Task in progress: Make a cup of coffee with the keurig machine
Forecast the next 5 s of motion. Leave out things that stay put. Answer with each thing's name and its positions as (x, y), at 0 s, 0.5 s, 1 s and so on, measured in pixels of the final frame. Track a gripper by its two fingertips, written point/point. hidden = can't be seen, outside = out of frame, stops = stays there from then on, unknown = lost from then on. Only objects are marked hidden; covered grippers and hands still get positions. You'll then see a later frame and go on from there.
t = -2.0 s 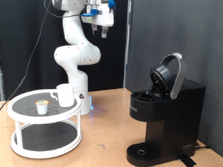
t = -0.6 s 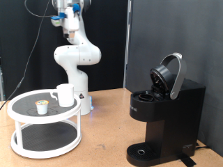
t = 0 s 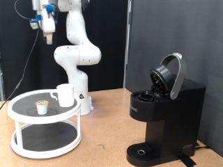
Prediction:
white coffee pod with orange rim: (42, 107) (42, 107) (42, 107) (42, 107) (42, 107) (42, 107) (42, 107) (42, 107) (42, 107) (41, 104) (38, 94)
gripper: (47, 41)/(49, 44) (43, 42)/(45, 45) (41, 57)/(43, 61) (41, 77)/(41, 81) (42, 81)/(43, 86) (42, 90)/(42, 95) (41, 99)/(42, 105) (41, 103)/(41, 110) (41, 105)/(41, 109) (40, 103)/(40, 106) (36, 89)/(36, 92)

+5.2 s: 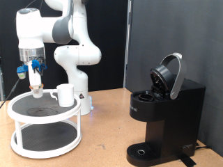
white coffee pod with orange rim: (37, 91) (52, 80) (66, 75) (85, 70) (101, 65) (115, 61) (130, 58) (137, 63) (141, 75) (143, 84) (144, 89)
gripper: (36, 89)/(36, 92) (50, 81)/(50, 83) (65, 76)/(65, 76) (83, 69)/(84, 71) (94, 68)/(95, 70) (112, 62)/(113, 64) (131, 57)/(133, 59) (134, 60)/(136, 61) (139, 74)/(141, 76) (142, 84)/(144, 86) (142, 88)/(145, 91)

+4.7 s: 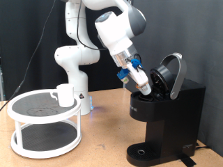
white coffee pod with orange rim: (144, 88) (145, 90) (147, 96) stops
gripper: (142, 86)/(144, 89) (142, 89)/(145, 91) (142, 91)/(144, 94) (141, 89)/(146, 94) (141, 83)/(146, 89) (139, 63)/(145, 67) (138, 46)/(143, 48) (147, 39)/(152, 40) (164, 32)/(171, 33) (173, 34)/(181, 35) (179, 34)/(190, 37)

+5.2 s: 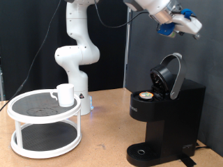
black coffee machine lid with silver handle: (168, 76) (168, 76) (168, 76) (168, 76) (168, 76) (167, 76) (163, 76) (159, 81) (154, 87) (153, 91) (153, 92)
gripper: (184, 34)/(196, 37) (187, 38)/(200, 41) (187, 40)/(199, 43) (188, 46)/(192, 47) (186, 52)/(186, 52) (181, 53)/(181, 53) (174, 53)/(174, 53) (157, 57)/(157, 57) (142, 71)/(142, 71) (136, 84)/(136, 84) (135, 90)/(135, 90)

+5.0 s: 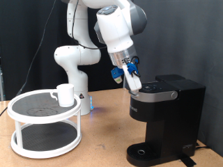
gripper: (135, 90)/(135, 90) (141, 87)/(141, 87) (145, 76)/(145, 76) (135, 77)/(135, 77) (124, 75)/(124, 75) (116, 72)/(116, 72) (103, 66)/(103, 66) (100, 64)/(100, 64) (84, 60)/(84, 60) (74, 62)/(74, 62) (67, 58)/(67, 58)

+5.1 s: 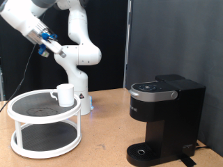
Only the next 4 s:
white mug: (64, 95) (64, 95) (64, 95) (64, 95) (64, 95) (65, 94) (66, 93) (66, 92) (67, 90)
gripper: (65, 57)/(65, 57) (53, 52)/(53, 52) (49, 57)/(49, 57) (50, 72)/(51, 73) (53, 83)/(55, 87) (56, 89)/(58, 94) (57, 92)/(58, 95) stops

